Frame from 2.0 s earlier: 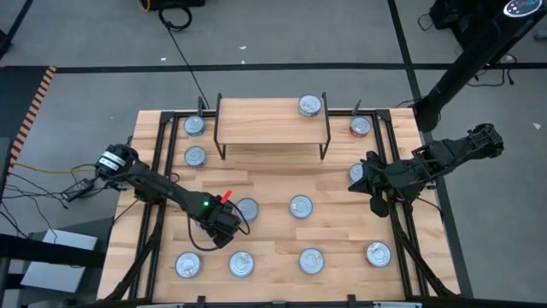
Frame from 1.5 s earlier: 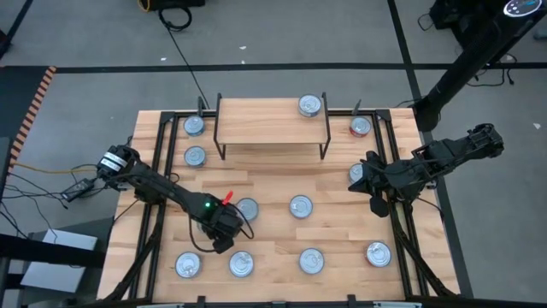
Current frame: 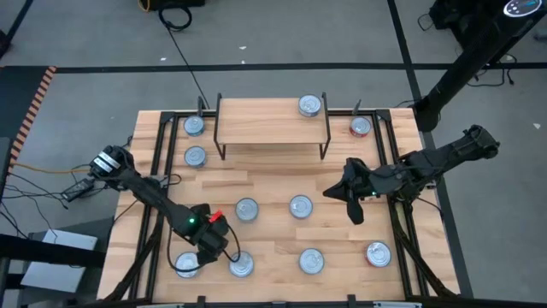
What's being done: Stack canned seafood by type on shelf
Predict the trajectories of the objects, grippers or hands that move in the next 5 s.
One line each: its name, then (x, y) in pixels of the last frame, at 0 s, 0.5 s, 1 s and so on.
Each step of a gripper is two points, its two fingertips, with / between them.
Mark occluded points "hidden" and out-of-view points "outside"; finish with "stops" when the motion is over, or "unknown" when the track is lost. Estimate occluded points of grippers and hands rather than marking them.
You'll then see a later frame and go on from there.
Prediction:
red-labeled seafood can: hidden hidden hidden hidden (258, 252) (270, 239) (282, 226) (284, 224) (285, 226) (289, 201) (293, 172)
robot's left gripper: (210, 231)/(211, 240) (212, 230)/(211, 237) (214, 241)/(214, 241) (227, 254)/(227, 254) (253, 257)/(253, 257) (277, 229)/(277, 229) (278, 225)/(278, 225) (279, 225)/(279, 225) (280, 224)/(280, 224) (289, 193)/(288, 197) (282, 162)/(282, 168)
robot's right gripper: (323, 194)/(323, 193) (323, 189)/(323, 188) (321, 186)/(321, 186) (321, 187)/(321, 187) (321, 195)/(321, 195) (316, 216)/(315, 210) (302, 228)/(299, 209) (292, 231)/(288, 211) (288, 232)/(285, 222) (298, 212)/(297, 202) (298, 177)/(297, 167)

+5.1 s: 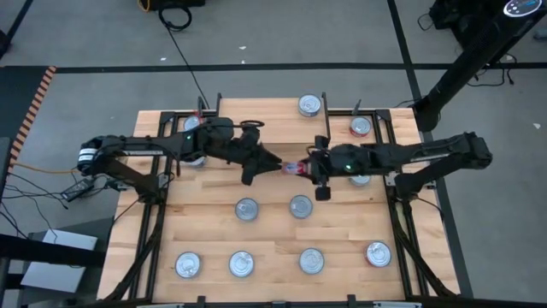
red-labeled seafood can: (294, 168) hidden hidden hidden hidden hidden (264, 127) (266, 120) (268, 113) (268, 108) (266, 107)
robot's left gripper: (280, 160)/(281, 166) (253, 144)/(251, 150) (236, 131)/(233, 136) (234, 125)/(232, 130) (233, 126)/(231, 131) (231, 124)/(229, 128) (232, 122)/(230, 126) stops
robot's right gripper: (296, 172)/(296, 163) (270, 137)/(271, 128) (268, 119)/(269, 111) (269, 125)/(270, 114) (267, 128)/(270, 117) (262, 132)/(268, 120) (261, 135)/(266, 123) (266, 129)/(267, 128) (271, 116)/(271, 116) (269, 111)/(269, 110) (268, 108)/(269, 108)

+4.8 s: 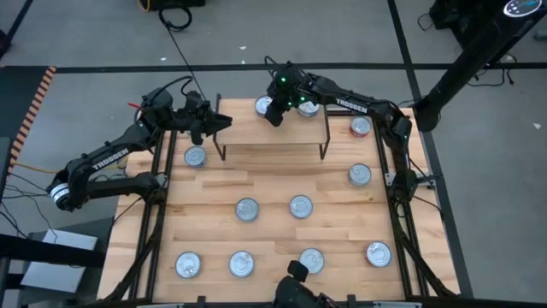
robot's left gripper: (232, 119)/(231, 123) (232, 119)/(231, 123) (233, 126)/(232, 129) (239, 133)/(239, 133) (249, 149)/(249, 149) (253, 162)/(253, 162) (257, 165)/(257, 165) (266, 160)/(266, 160) stops
robot's right gripper: (267, 110)/(267, 110) (269, 108)/(269, 108) (271, 151)/(271, 151) (291, 170)/(291, 170) (304, 161)/(304, 161) (298, 166)/(298, 166) (307, 210)/(307, 208) (324, 223)/(324, 220) (311, 241)/(314, 234) (312, 250)/(315, 243) (313, 249)/(314, 244)

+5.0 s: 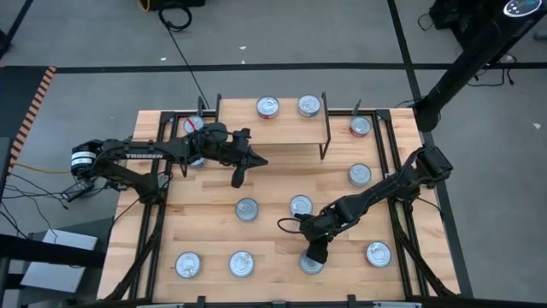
teal-labeled seafood can: (311, 261) (311, 263) (310, 264) (308, 263) (306, 260) (303, 258) (295, 242) (286, 222) (283, 217) (280, 218) (277, 217)
robot's left gripper: (267, 163)/(267, 163) (266, 165)/(266, 165) (266, 165)/(266, 165) (266, 165)/(266, 165) (266, 165)/(266, 165) (266, 165)/(266, 165) (260, 178)/(260, 180) (262, 196)/(261, 202) (269, 204)/(269, 212) (275, 206)/(275, 215) (274, 208)/(274, 217)
robot's right gripper: (313, 249)/(314, 244) (314, 250)/(316, 245) (310, 254)/(313, 246) (313, 254)/(314, 248) (313, 254)/(313, 251) (307, 250)/(307, 250) (301, 232)/(301, 232) (291, 212)/(291, 212) (289, 209)/(289, 209) (286, 209)/(286, 209) (284, 208)/(284, 208)

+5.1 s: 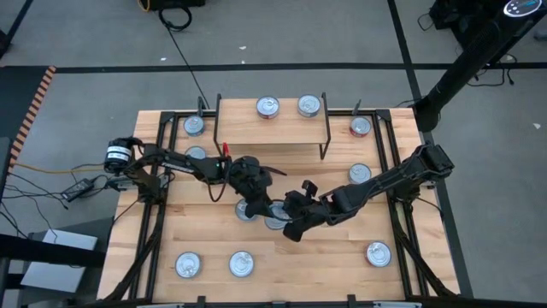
teal-labeled seafood can: (277, 216) (276, 217) (279, 194) (270, 143) (256, 124) (246, 126) stops
robot's left gripper: (274, 208)/(274, 217) (274, 210)/(274, 215) (275, 182)/(274, 186) (263, 134)/(264, 137) (248, 119)/(252, 121) (239, 123)/(244, 124) (235, 125)/(242, 128) (233, 121)/(241, 124) (237, 117)/(243, 120) (247, 131)/(247, 131) (252, 136)/(252, 136)
robot's right gripper: (284, 208)/(284, 208) (283, 210)/(283, 210) (287, 198)/(289, 193) (283, 180)/(283, 180) (292, 158)/(292, 157) (296, 146)/(296, 146) (290, 141)/(290, 141) (288, 137)/(288, 137) (288, 136)/(288, 135) stops

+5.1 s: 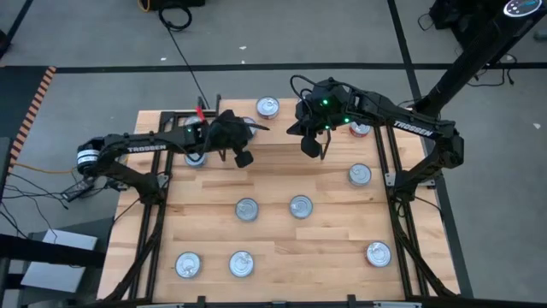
teal-labeled seafood can: (244, 128) (244, 127) (242, 115) (239, 113) (237, 110) hidden hidden hidden hidden hidden (232, 106)
robot's left gripper: (252, 136)/(252, 136) (248, 137)/(248, 137) (251, 131)/(251, 131) (254, 123)/(254, 123) (244, 119)/(244, 119) (251, 111)/(251, 111) (271, 125)/(271, 125) (268, 116)/(268, 116) (267, 112)/(267, 112) (265, 103)/(265, 103) (266, 103)/(266, 103)
robot's right gripper: (288, 133)/(288, 132) (287, 134)/(287, 134) (287, 134)/(287, 134) (287, 134)/(287, 134) (287, 134)/(287, 133) (288, 131)/(288, 131) (289, 122)/(289, 122) (289, 122)/(289, 121) (297, 115)/(297, 115) (305, 106)/(305, 106) (305, 106)/(305, 105)

